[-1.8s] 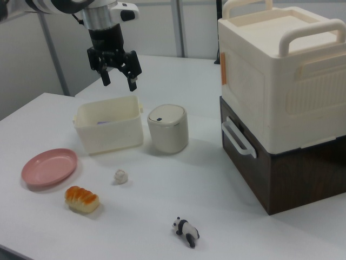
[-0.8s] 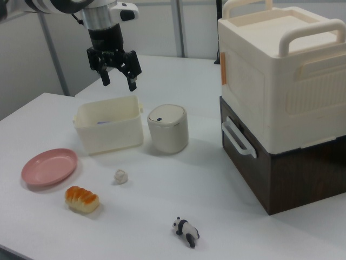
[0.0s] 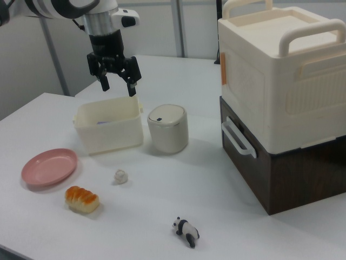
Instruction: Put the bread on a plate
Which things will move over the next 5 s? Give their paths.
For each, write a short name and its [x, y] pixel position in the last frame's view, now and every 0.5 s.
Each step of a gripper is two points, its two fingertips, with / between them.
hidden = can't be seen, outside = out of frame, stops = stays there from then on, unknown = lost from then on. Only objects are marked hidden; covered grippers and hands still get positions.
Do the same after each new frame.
gripper: [132, 95]/[108, 91] [132, 97]/[108, 93] [131, 97]/[107, 93] [131, 98]/[107, 94] [129, 108]/[106, 109] [121, 133]/[100, 137] [111, 147]/[89, 153] [94, 162]/[68, 172] [79, 178]/[51, 189] [92, 186]/[65, 198] [95, 189]/[70, 200]

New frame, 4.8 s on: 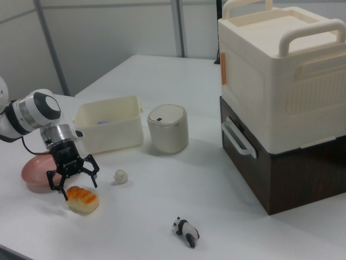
bread loaf: [82, 199] [82, 200] [82, 198] [84, 185] [78, 162] [71, 149] [64, 153] [57, 158] [53, 160] stops
gripper: [96, 188]/[69, 200] [95, 193]/[70, 204] [91, 199]/[76, 205] [93, 182]/[88, 184] [81, 157]/[77, 159] [71, 147]/[67, 148] [43, 146]/[39, 147] [49, 162]/[45, 163] [57, 159]/[41, 162] [59, 146]/[41, 151] [77, 117]/[57, 122]

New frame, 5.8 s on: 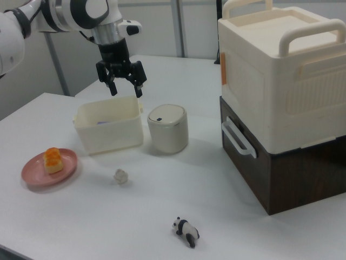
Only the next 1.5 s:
gripper: [139, 97]/[117, 96] [142, 89]/[120, 83] [128, 92]/[106, 87] [125, 94]/[103, 89]

